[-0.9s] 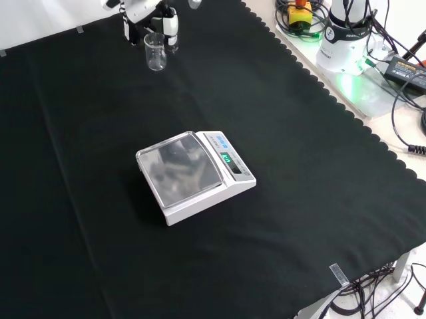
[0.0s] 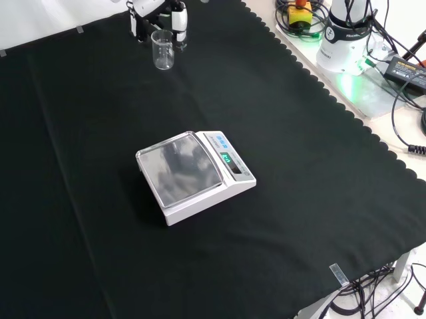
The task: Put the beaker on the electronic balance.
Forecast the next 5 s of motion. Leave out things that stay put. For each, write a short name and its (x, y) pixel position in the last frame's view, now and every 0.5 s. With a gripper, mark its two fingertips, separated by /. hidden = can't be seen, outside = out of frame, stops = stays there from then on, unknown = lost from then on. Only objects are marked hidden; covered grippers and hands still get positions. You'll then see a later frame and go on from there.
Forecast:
clear glass beaker: (163, 50) (166, 60) (168, 82) (171, 114) (182, 142) (191, 150) (186, 154) (179, 156) (171, 157) stops
robot gripper: (144, 43)/(181, 47) (147, 53)/(186, 56) (147, 77)/(188, 78) (150, 111)/(191, 108) (163, 144)/(201, 137) (173, 154)/(210, 145) (168, 155)/(205, 149) (161, 156)/(198, 152) (153, 158)/(190, 156) stops

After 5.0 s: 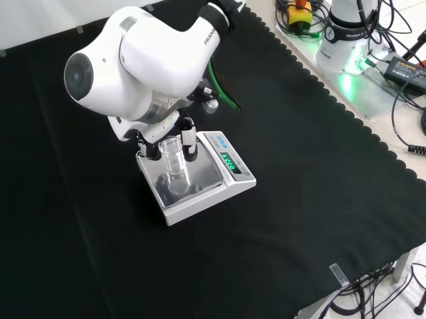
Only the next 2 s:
robot gripper: (154, 157)/(191, 158) (154, 157)/(189, 161) (154, 155)/(190, 161) (151, 160)/(197, 166) (146, 141)/(198, 148)

